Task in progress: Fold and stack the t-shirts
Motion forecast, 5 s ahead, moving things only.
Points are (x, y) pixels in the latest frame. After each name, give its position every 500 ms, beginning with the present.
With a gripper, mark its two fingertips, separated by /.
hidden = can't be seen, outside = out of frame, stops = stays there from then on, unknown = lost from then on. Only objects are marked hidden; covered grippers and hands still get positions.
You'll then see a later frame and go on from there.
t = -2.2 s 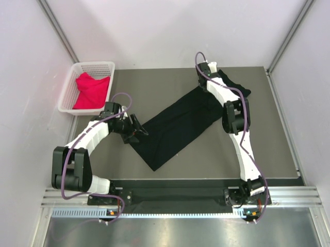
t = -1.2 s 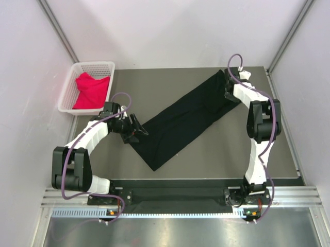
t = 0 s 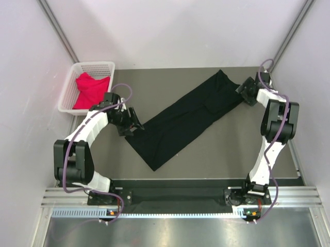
robot's left gripper: (133, 134)/(143, 128) (132, 131)/(142, 125) (130, 130)/(141, 126) (137, 138)/(145, 134) (137, 138)/(139, 137) (138, 147)/(138, 147) (137, 157)/(142, 154) (129, 141)/(138, 137) (131, 141)/(140, 138) stops
robot's right gripper: (236, 93)/(245, 101) (242, 88)/(242, 88) (238, 85)/(247, 93) (215, 111)/(225, 117) (183, 152)/(190, 156) (177, 164)/(182, 167) (212, 117)/(219, 122) (223, 89)/(230, 94) (231, 85)/(238, 89) (232, 89)/(238, 92) (232, 90)/(235, 91)

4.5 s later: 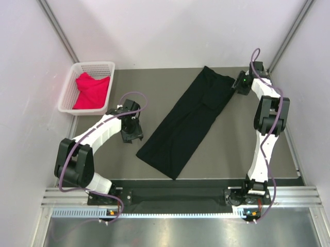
robot's left gripper: (132, 142)/(141, 140) (133, 142)/(141, 139) (133, 141)/(142, 138) (133, 143)/(142, 140) (131, 144)/(140, 141) (131, 145)/(139, 142) (131, 145)/(139, 142) (132, 145)/(140, 142) (142, 125)/(151, 121) (138, 135)/(148, 131) (133, 141)/(143, 136)
robot's right gripper: (232, 89)/(238, 92) (232, 90)/(235, 91) (229, 86)/(230, 86) (212, 76)/(212, 77) (199, 76)/(199, 76) (193, 71)/(193, 72) (199, 73)/(200, 74) (211, 79)/(211, 80) (201, 80)/(205, 84) (191, 116)/(201, 119) (177, 172)/(187, 174)

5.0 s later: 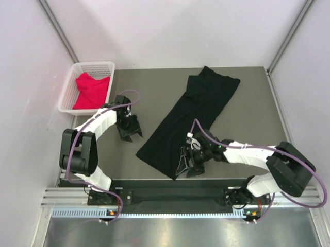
black t-shirt: (187, 123) (187, 123) (187, 123) (187, 123) (187, 123) (189, 126) (192, 131) (194, 134) stops
robot's left gripper: (133, 141)/(142, 137) (131, 142)/(140, 137) (127, 143)/(137, 138) (127, 144)/(137, 139) (127, 143)/(136, 138) (131, 144)/(142, 138) (148, 159)/(160, 155) (158, 125)/(169, 123) (166, 112)/(176, 110) (172, 105)/(180, 103) (168, 108)/(177, 106)
robot's right gripper: (176, 173)/(186, 175) (165, 170)/(172, 175) (169, 171)/(177, 177) (172, 174)/(177, 179) (175, 178)/(175, 178) (181, 181)/(181, 181) (200, 195)/(202, 196) (201, 148)/(212, 153) (224, 89)/(237, 97) (231, 83)/(240, 89) (231, 83)/(232, 84)

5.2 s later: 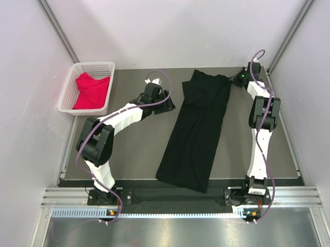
robot's left gripper: (166, 110)/(175, 107) (159, 116)/(168, 113) (148, 117)/(157, 114) (143, 126)/(152, 122) (143, 126)/(152, 121) (142, 126)/(150, 121) (143, 126)/(151, 121) (146, 121)/(153, 116) stops
robot's right gripper: (230, 80)/(230, 80) (227, 70)/(235, 77) (197, 65)/(200, 66) (185, 79)/(189, 79) (183, 87)/(189, 87) (186, 89)/(188, 89) (187, 88)/(187, 88) (192, 83)/(192, 83) (201, 92)/(201, 92) (204, 84)/(206, 87) (196, 64)/(206, 66)

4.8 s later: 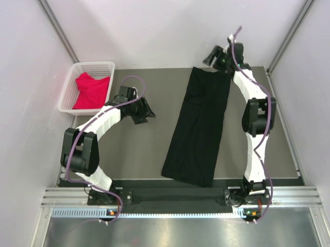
robot's left gripper: (148, 121)/(155, 116) (148, 121)/(155, 116) (147, 124)/(155, 119) (147, 124)/(155, 119) (147, 124)/(155, 119) (147, 125)/(155, 120) (147, 125)/(155, 120) (150, 141)/(158, 137) (153, 159)/(161, 155) (157, 174)/(166, 170) (161, 175)/(168, 172)
robot's right gripper: (202, 63)/(212, 67) (193, 83)/(202, 83) (200, 83)/(204, 83) (204, 86)/(204, 86) (215, 85)/(215, 85) (215, 94)/(216, 94) (215, 91)/(218, 93) (215, 100)/(227, 105) (202, 160)/(213, 162) (207, 179)/(214, 182) (207, 183)/(214, 186)

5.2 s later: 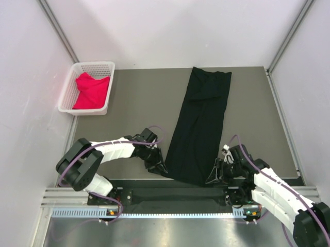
black t-shirt: (199, 128) (198, 129) (198, 131) (202, 118) (202, 111) (202, 109) (202, 107) stops
robot's left gripper: (163, 174)/(167, 172) (164, 173)/(164, 173) (164, 179)/(164, 179) (178, 135)/(178, 135) (179, 116)/(179, 116) (186, 108)/(186, 108) (184, 105)/(184, 105) (186, 99)/(186, 99) (184, 100)/(186, 99) (167, 96)/(175, 92) (167, 125)/(174, 123)
robot's right gripper: (207, 182)/(213, 185) (210, 184)/(210, 184) (211, 187)/(211, 187) (217, 155)/(217, 156) (221, 127)/(221, 128) (223, 121)/(223, 121) (222, 118)/(222, 118) (225, 111)/(225, 111) (224, 108)/(226, 110) (228, 94)/(236, 98) (200, 111)/(204, 113)

